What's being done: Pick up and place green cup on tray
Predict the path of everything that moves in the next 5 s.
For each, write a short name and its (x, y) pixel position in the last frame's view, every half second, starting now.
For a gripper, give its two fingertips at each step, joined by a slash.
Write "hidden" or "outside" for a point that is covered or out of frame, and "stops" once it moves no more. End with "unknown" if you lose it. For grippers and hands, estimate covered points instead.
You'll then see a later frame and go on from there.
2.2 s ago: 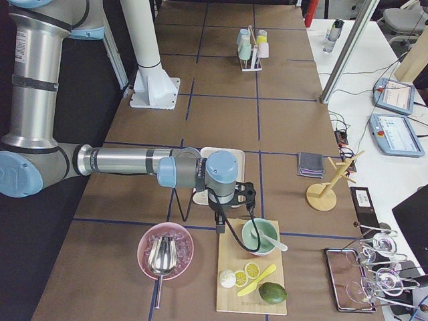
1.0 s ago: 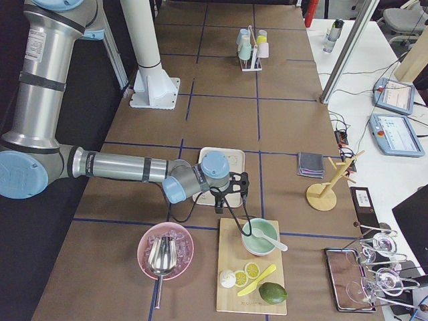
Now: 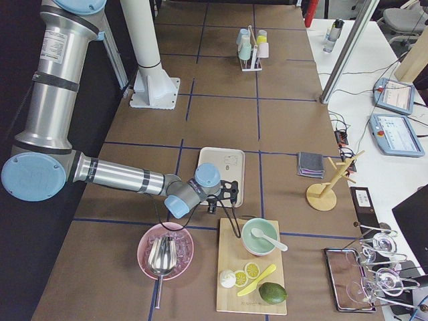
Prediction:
cream rectangular tray: (220, 177) (220, 177) (220, 177) (220, 176) (223, 164) (230, 145) (238, 120) (236, 108) (231, 100) (228, 95) (227, 95)
robot's right gripper: (215, 196)/(214, 210) (213, 200)/(212, 211) (213, 202)/(212, 210) (212, 205)/(212, 206) (214, 197)/(214, 197) (224, 174)/(224, 175) (235, 138)/(235, 139) (233, 112)/(233, 112) (224, 110)/(224, 111) (222, 112)/(222, 113) (221, 113)/(221, 114)

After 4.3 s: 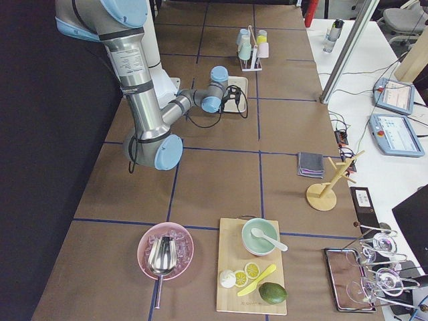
robot's left gripper: outside outside/(241, 0) outside outside outside outside outside outside outside (269, 5)/(257, 11) (263, 21)/(249, 28)
robot's right gripper: (222, 111)/(222, 112) (221, 113)/(221, 114) (223, 111)/(223, 117) (235, 107)/(235, 120) (250, 125)/(256, 139) (245, 163)/(255, 181) (214, 198)/(219, 221) (213, 199)/(215, 222) stops

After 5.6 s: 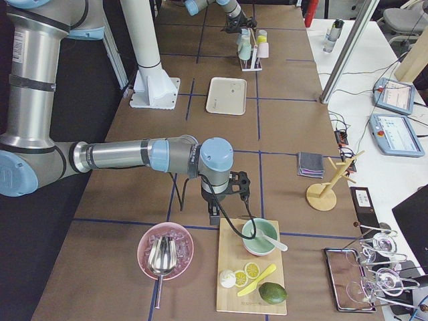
robot's left gripper: (255, 31)/(242, 33) (251, 33)/(239, 32) (247, 38)/(237, 34) (245, 44)/(235, 39) (246, 48)/(236, 42) (247, 51)/(237, 45) (248, 55)/(239, 49) (249, 57)/(239, 51) (249, 59)/(240, 53) stops
robot's right gripper: (212, 197)/(213, 221) (210, 199)/(211, 222) (208, 200)/(210, 224) (208, 201)/(209, 225) (208, 202)/(209, 225) stops

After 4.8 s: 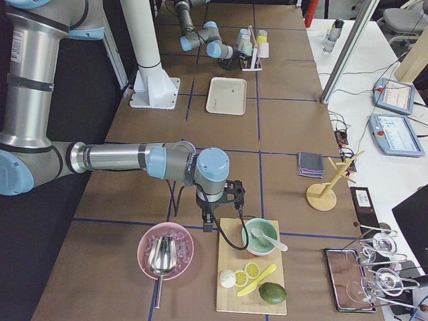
light green cup: (246, 50) (247, 49) (248, 45) (248, 38) (249, 29) (246, 32) (243, 37) (240, 45) (240, 57) (240, 69) (240, 79)
robot's left gripper: (249, 58)/(242, 54) (250, 56)/(243, 53) (250, 53)/(244, 50) (250, 49)/(243, 46) (252, 39)/(245, 36) (250, 31)/(242, 33) (247, 37)/(238, 43) (245, 44)/(238, 51) (245, 59)/(239, 64) (246, 70)/(240, 72) (245, 80)/(237, 83)

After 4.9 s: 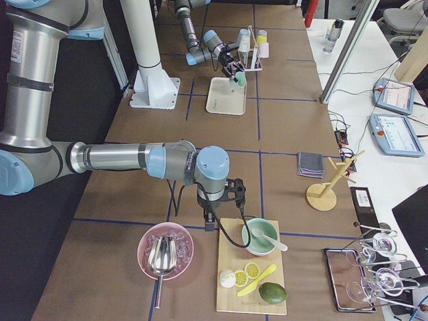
light green cup: (240, 79) (238, 81) (236, 83) (236, 84) (236, 84) (236, 87) stops
robot's left gripper: (245, 79)/(238, 82) (242, 83)/(234, 87) (241, 84)/(233, 87) (241, 83)/(233, 87) (241, 83)/(232, 87) (241, 83)/(232, 87) (241, 82)/(232, 87) (242, 82)/(231, 86) (247, 71)/(236, 75) (255, 52)/(243, 57) (264, 37)/(253, 44)

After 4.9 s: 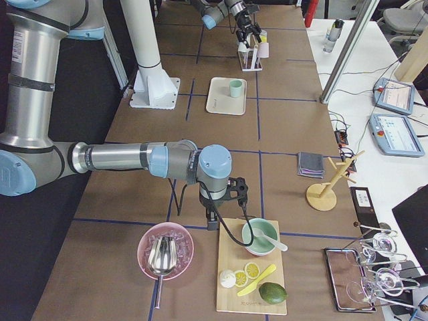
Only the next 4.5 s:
robot's left gripper: (262, 41)/(251, 47) (273, 20)/(262, 28) outside/(267, 9) outside outside outside/(240, 1) outside/(237, 0) stops

